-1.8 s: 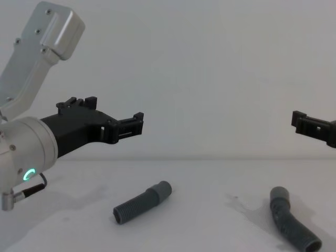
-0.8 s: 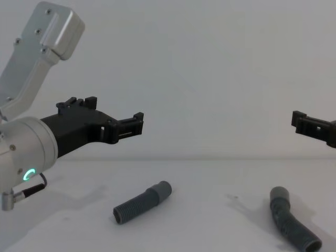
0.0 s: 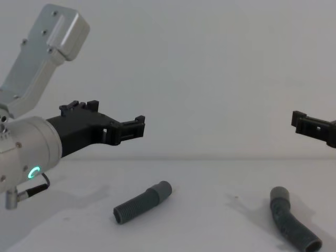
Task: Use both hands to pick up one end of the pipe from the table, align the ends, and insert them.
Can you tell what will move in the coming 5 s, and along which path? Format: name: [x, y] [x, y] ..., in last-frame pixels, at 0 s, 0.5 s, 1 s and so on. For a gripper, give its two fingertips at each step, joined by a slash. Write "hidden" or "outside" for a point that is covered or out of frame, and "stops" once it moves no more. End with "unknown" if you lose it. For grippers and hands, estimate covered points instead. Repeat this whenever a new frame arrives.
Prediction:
robot's left gripper: [98, 104]/[141, 121] [108, 124]/[149, 138] [128, 139]/[166, 153] [137, 149]/[175, 164] [132, 164]/[170, 180] [131, 169]/[168, 186] [136, 179]/[172, 198] [144, 185]/[169, 199] [149, 190]/[162, 197] stops
robot's right gripper: [294, 116]/outside [294, 116]/outside [294, 116]/outside [294, 116]/outside [294, 116]/outside [294, 116]/outside [294, 116]/outside [294, 116]/outside [294, 116]/outside [290, 133]/outside [269, 166]/[314, 156]

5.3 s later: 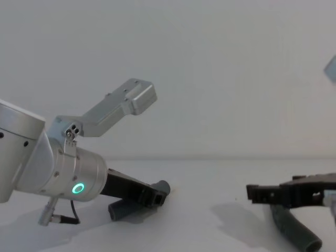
gray corrugated pipe with white connector: [142, 200] [142, 200] [142, 200] [142, 200] [142, 200] [142, 200] [143, 197] [148, 183] [154, 159] [157, 138] [157, 120]
gray corrugated pipe with socket end: [289, 221] [289, 221] [289, 221] [287, 221] [285, 221] [281, 221] [280, 220] [280, 220] [284, 217] [293, 199] [306, 166]
robot's left gripper: [150, 190]/[162, 197] [150, 190]/[162, 197] [149, 190]/[162, 197] [149, 190]/[162, 197] [149, 190]/[162, 197] [150, 190]/[162, 197] [150, 190]/[162, 197] [156, 178]/[167, 187] [165, 152]/[174, 165] [170, 131]/[176, 146] [173, 112]/[175, 129]
robot's right gripper: [250, 189]/[294, 178] [242, 202]/[286, 189] [247, 210]/[291, 196] [250, 220]/[293, 208] [257, 219]/[285, 212] [266, 219]/[277, 216] [267, 219]/[277, 217] [267, 220]/[277, 217] [268, 219]/[278, 217] [278, 198]/[288, 195] [291, 162]/[300, 157]

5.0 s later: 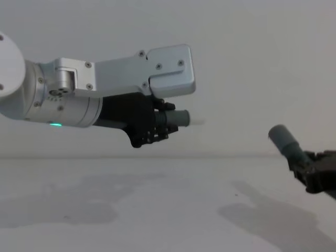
gray corrugated pipe with white connector: [157, 120] [158, 102] [168, 99] [179, 96] [186, 91] [188, 83] [190, 75] [191, 69] stops
gray corrugated pipe with socket end: [306, 166] [315, 143] [317, 141] [318, 138] [317, 136] [313, 134] [308, 132] [301, 128] [292, 119] [298, 111] [306, 100]
robot's left gripper: [173, 112]/[175, 129] [178, 94]/[177, 112] [188, 83]/[184, 102] [197, 84]/[193, 103] [200, 86]/[195, 105] [202, 72]/[200, 93] [202, 61]/[204, 83] [202, 58]/[204, 79] stops
robot's right gripper: [291, 162]/[300, 157] [303, 139]/[312, 133] [308, 141]/[315, 133] [313, 144]/[319, 134] [313, 140]/[319, 130] [310, 139]/[315, 129] [302, 140]/[307, 129] [292, 129]/[297, 118] [284, 125]/[287, 112] [292, 115]/[294, 103] [295, 104]/[297, 93]

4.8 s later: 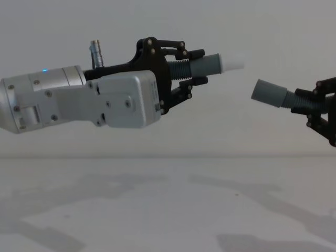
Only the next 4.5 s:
gray corrugated pipe with socket end: [303, 103] [311, 96] [316, 83] [313, 76] [308, 72] [301, 69] [297, 64] [293, 62] [289, 62] [285, 61]
robot's right gripper: [294, 107]/[297, 95] [302, 99]/[304, 88] [312, 87]/[313, 75] [308, 82]/[309, 69] [303, 78]/[303, 65] [295, 76]/[295, 63] [291, 69]/[291, 56] [287, 67]/[287, 54] [281, 67]/[281, 54] [278, 67]/[278, 54]

